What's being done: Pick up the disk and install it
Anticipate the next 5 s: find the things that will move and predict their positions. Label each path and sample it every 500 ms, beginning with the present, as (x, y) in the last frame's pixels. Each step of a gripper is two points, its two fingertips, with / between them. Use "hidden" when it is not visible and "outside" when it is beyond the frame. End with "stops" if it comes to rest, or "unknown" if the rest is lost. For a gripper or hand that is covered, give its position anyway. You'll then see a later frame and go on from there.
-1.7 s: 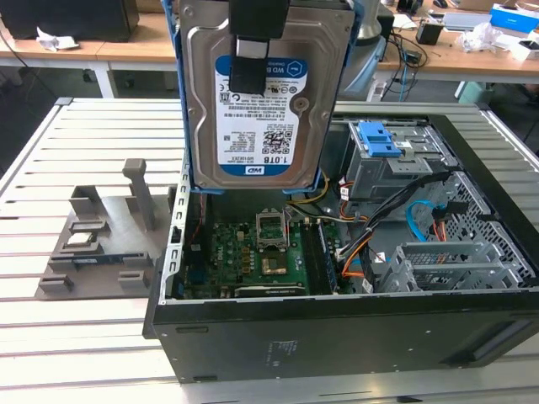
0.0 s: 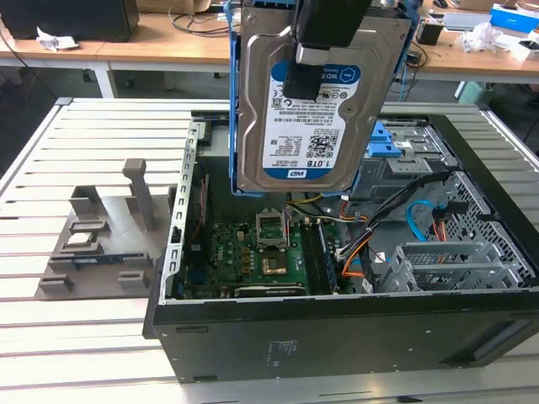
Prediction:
hard disk in blue caddy: (312, 96) (355, 99) (386, 104) (406, 117) (427, 132) (447, 148) (462, 162) (469, 175) (477, 184) (494, 194) (497, 194)
gripper: (298, 71)/(303, 89) (339, 75)/(347, 93) (370, 79)/(381, 96) (391, 90)/(403, 108) (412, 110)/(426, 128) (442, 130)/(457, 150) (456, 141)/(471, 161) (467, 153)/(483, 173) (471, 163)/(486, 183) (496, 172)/(512, 191) (497, 172)/(512, 191)

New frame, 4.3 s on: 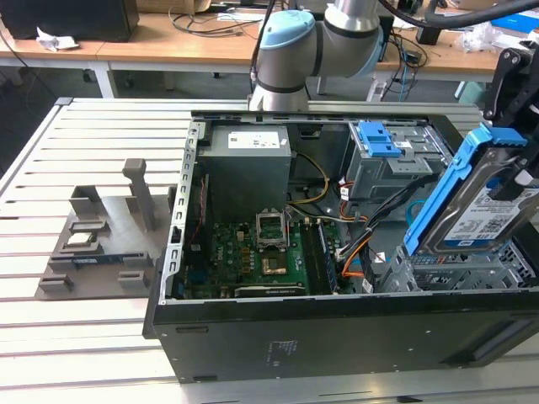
hard disk in blue caddy: (488, 193) (497, 194) (497, 194) (497, 195) (497, 196) (495, 199) (486, 208) (477, 217) (468, 225) (461, 233) (454, 242)
gripper: (485, 170)/(501, 190) (497, 172)/(512, 191) (497, 172)/(512, 191) (497, 172)/(512, 191) (498, 173)/(514, 192) (490, 177)/(506, 196) (482, 186)/(496, 206) (475, 196)/(488, 215) (469, 204)/(482, 223) (462, 214)/(474, 233) (457, 221)/(469, 240)

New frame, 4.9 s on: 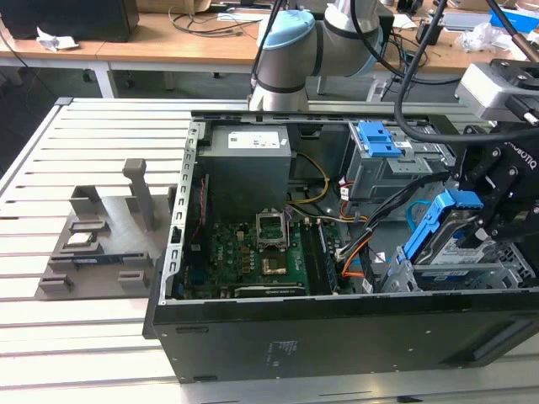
hard disk in blue caddy: (456, 239) (445, 254) (438, 264) (438, 266) (437, 268) stops
gripper: (458, 221)/(469, 240) (457, 221)/(468, 240) (456, 219)/(470, 243) (456, 220)/(470, 242) (461, 229)/(464, 234) (462, 231)/(462, 231) (473, 229)/(473, 230) (473, 218)/(473, 218) (461, 195)/(461, 195) stops

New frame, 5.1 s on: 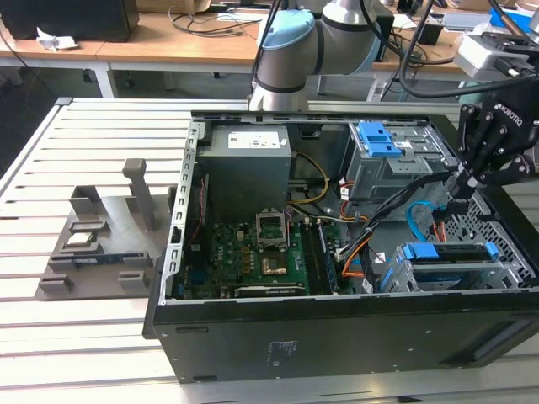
power cable with black connector: (447, 218) (447, 218) (447, 218) (447, 218) (447, 218) (447, 218) (447, 218) (449, 222) (453, 227) (455, 231) (456, 232)
gripper: (462, 192)/(462, 193) (458, 187)/(466, 198) (459, 189)/(469, 203) (457, 197)/(468, 211) (457, 203)/(468, 217) (458, 203)/(469, 218) (462, 209)/(465, 213) (464, 212)/(467, 216) (473, 227)/(476, 231) (475, 233)/(478, 238) (473, 234)/(476, 238)

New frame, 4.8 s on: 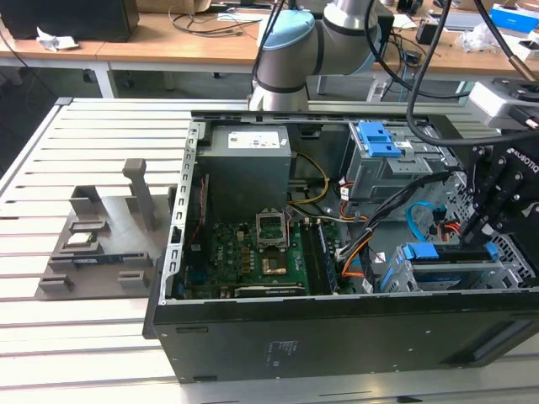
gripper: (473, 234)/(476, 238) (473, 234)/(477, 239) (472, 236)/(476, 240) (471, 238)/(474, 242) (468, 241)/(471, 245) (470, 235)/(476, 244) (486, 218)/(489, 221) (501, 201)/(502, 202) (501, 201)/(502, 202) (496, 195)/(507, 207) (476, 190)/(487, 202)

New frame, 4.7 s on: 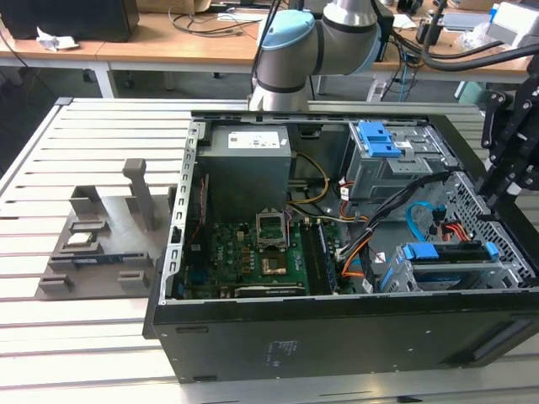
blue SATA data cable: (421, 217) (421, 217) (421, 217) (421, 217) (421, 218) (421, 218) (421, 219) (424, 221) (428, 223) (431, 225) (432, 225)
gripper: (491, 192)/(502, 204) (455, 191)/(465, 202) (437, 197)/(445, 208) (436, 201)/(445, 213) (436, 207)/(446, 218) (437, 208)/(445, 218) (439, 211)/(442, 215) (443, 218)/(446, 221) (452, 227)/(455, 230) (457, 232)/(459, 236) (458, 235)/(461, 238)

